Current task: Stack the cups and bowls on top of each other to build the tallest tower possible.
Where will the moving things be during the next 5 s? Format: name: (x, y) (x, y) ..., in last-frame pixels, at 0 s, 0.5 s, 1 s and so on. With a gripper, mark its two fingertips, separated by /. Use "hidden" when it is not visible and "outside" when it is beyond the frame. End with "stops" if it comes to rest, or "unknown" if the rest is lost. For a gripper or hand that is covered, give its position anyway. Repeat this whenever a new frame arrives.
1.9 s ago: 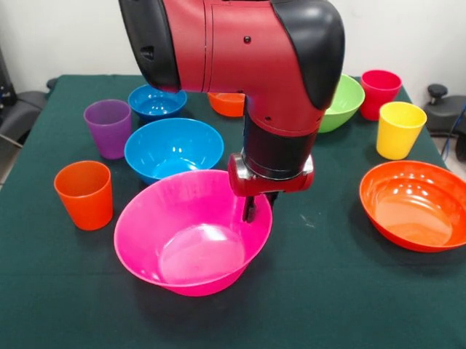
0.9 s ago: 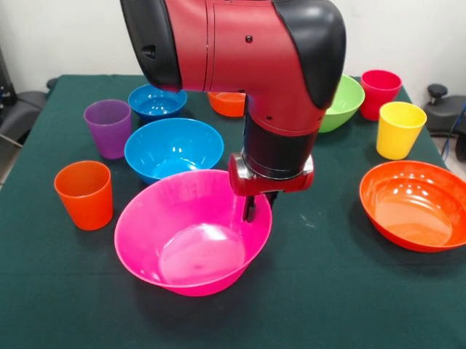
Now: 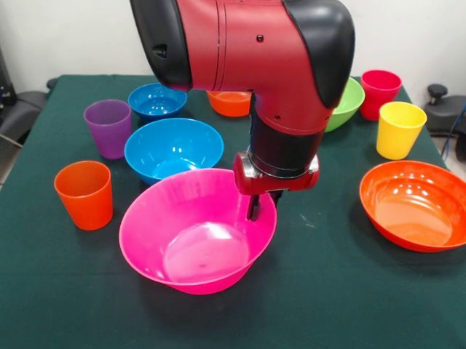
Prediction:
gripper: (266, 220)/(262, 220) (267, 220)/(264, 220) (268, 219)/(266, 220) (270, 219)/(268, 219) (270, 219)/(268, 219) (268, 214)/(268, 214) (267, 206)/(267, 206) stops

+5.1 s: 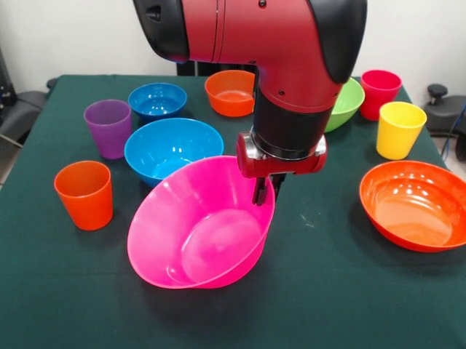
large pink bowl: (201, 223) (201, 223) (202, 222) (209, 218) (212, 214) (213, 217) (217, 216) (222, 216) (226, 215) (225, 215) (215, 213)
gripper: (268, 205)/(268, 205) (268, 205)/(268, 205) (270, 205)/(270, 205) (274, 197)/(274, 197) (276, 192)/(276, 192) (278, 194)/(278, 194) (283, 194)/(283, 194) (288, 193)/(288, 193) (292, 193)/(292, 193) (292, 192)/(292, 192) (285, 191)/(285, 191)

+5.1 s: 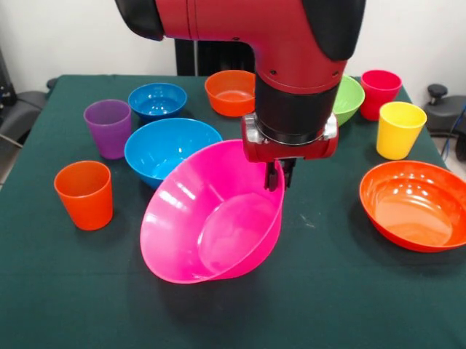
large pink bowl: (213, 212) (199, 209) (201, 206) (199, 199) (195, 204) (191, 211) (187, 217) (184, 219) (182, 218) (178, 214) (173, 218)
gripper: (282, 191)/(282, 191) (268, 189)/(268, 189) (271, 186)/(271, 186) (268, 179)/(268, 179) (263, 181)/(263, 181) (260, 189)/(260, 189) (255, 197)/(255, 197) (252, 200)/(252, 200) (249, 197)/(249, 197) (245, 193)/(245, 193) (240, 197)/(240, 197)

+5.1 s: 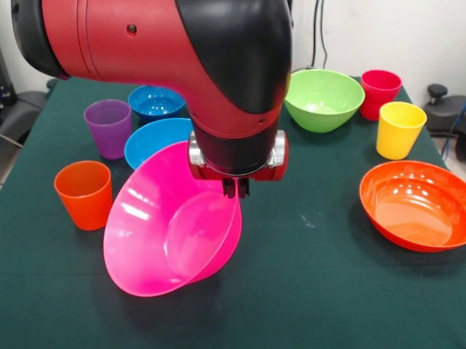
large pink bowl: (173, 219) (169, 223) (169, 221) (165, 220) (154, 219) (144, 220) (146, 222) (149, 225) stops
gripper: (240, 198)/(240, 198) (236, 205)/(236, 205) (235, 201)/(235, 201) (236, 199)/(236, 199) (220, 199)/(220, 199) (209, 198)/(209, 198) (210, 201)/(210, 201) (213, 207)/(213, 207) (210, 205)/(210, 205) stops

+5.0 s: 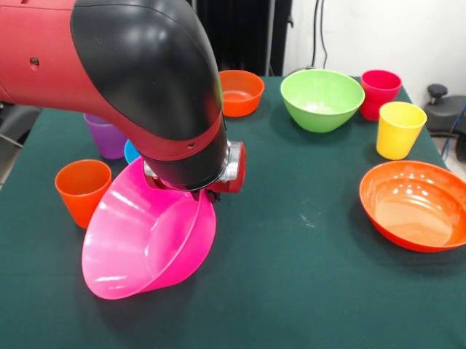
large pink bowl: (148, 225) (151, 216) (150, 216) (147, 220) (149, 222) (151, 219) (150, 216) (150, 223) (151, 229) (150, 234) (146, 241)
gripper: (210, 203)/(210, 203) (214, 193)/(214, 193) (213, 192)/(213, 192) (210, 196)/(210, 196) (210, 197)/(210, 197) (211, 194)/(211, 194) (211, 187)/(211, 187) (210, 196)/(210, 196) (212, 204)/(212, 204) (212, 209)/(212, 209) (206, 216)/(206, 216)

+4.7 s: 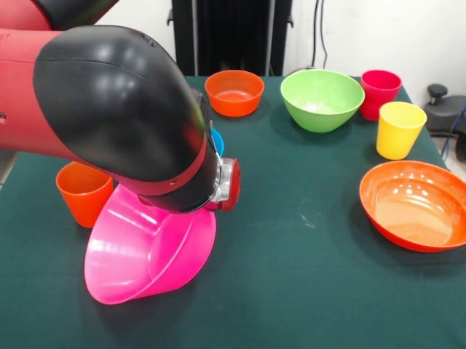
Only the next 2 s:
large pink bowl: (149, 237) (145, 244) (146, 245) (147, 246) (149, 250)
gripper: (210, 211)/(210, 211) (207, 219)/(207, 219) (209, 222)/(209, 222) (210, 221)/(210, 221) (212, 226)/(212, 226)

